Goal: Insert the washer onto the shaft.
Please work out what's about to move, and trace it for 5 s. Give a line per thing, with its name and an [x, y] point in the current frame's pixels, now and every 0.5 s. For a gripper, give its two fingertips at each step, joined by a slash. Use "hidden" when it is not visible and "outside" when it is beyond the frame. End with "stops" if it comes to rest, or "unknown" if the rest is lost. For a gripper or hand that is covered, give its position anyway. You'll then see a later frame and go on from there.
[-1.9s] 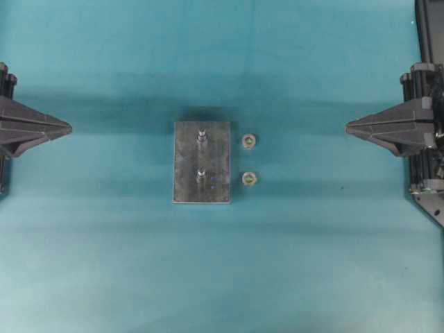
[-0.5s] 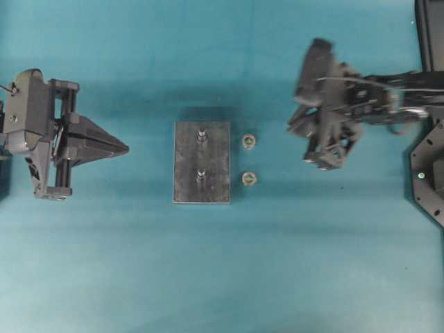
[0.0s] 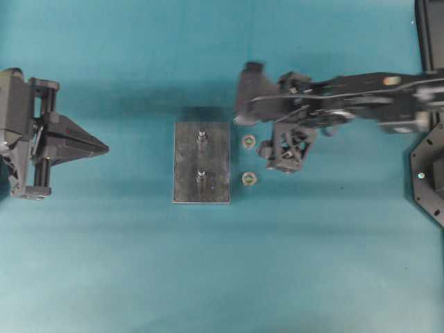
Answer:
metal washer: [249, 142] [249, 142] [249, 142] [248, 143] [246, 136] [226, 127] [210, 128] [202, 131] [201, 133] stops
left gripper: [108, 147]/[108, 151] [106, 148]/[106, 151] [106, 148]/[106, 151] [106, 148]/[106, 151] [107, 148]/[107, 151] [106, 148]/[106, 152] [102, 148]/[102, 152] [97, 148]/[97, 151] stops
right gripper: [264, 128]/[260, 151] [252, 128]/[251, 155] [250, 129]/[249, 154] [249, 136]/[248, 150] [247, 130]/[246, 142] [228, 121]/[227, 132] [213, 123]/[212, 134] [205, 125]/[204, 136] [203, 128]/[203, 139] [203, 129]/[202, 144] [229, 138]/[227, 157]

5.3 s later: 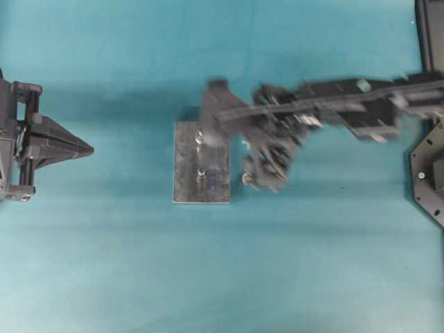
metal washer: [249, 179] [249, 179] [249, 179] [249, 179] [246, 173] [228, 167] [211, 169] [202, 172] stops
right gripper: [249, 146]/[246, 166] [252, 166]/[251, 189] [251, 167]/[250, 192] [250, 167]/[250, 192] [248, 167]/[247, 179] [231, 162]/[230, 173] [213, 163]/[213, 174] [205, 166]/[205, 178] [203, 167]/[202, 179] [202, 167]/[200, 181] [201, 167]/[199, 183]

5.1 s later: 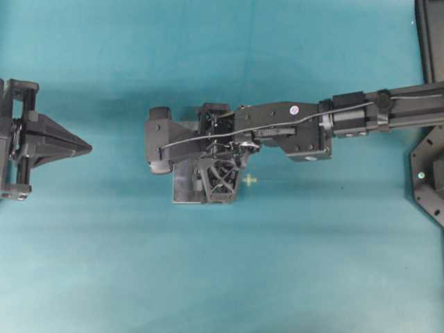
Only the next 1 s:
right gripper: [201, 167]/[198, 184] [212, 162]/[211, 180] [224, 157]/[223, 177]

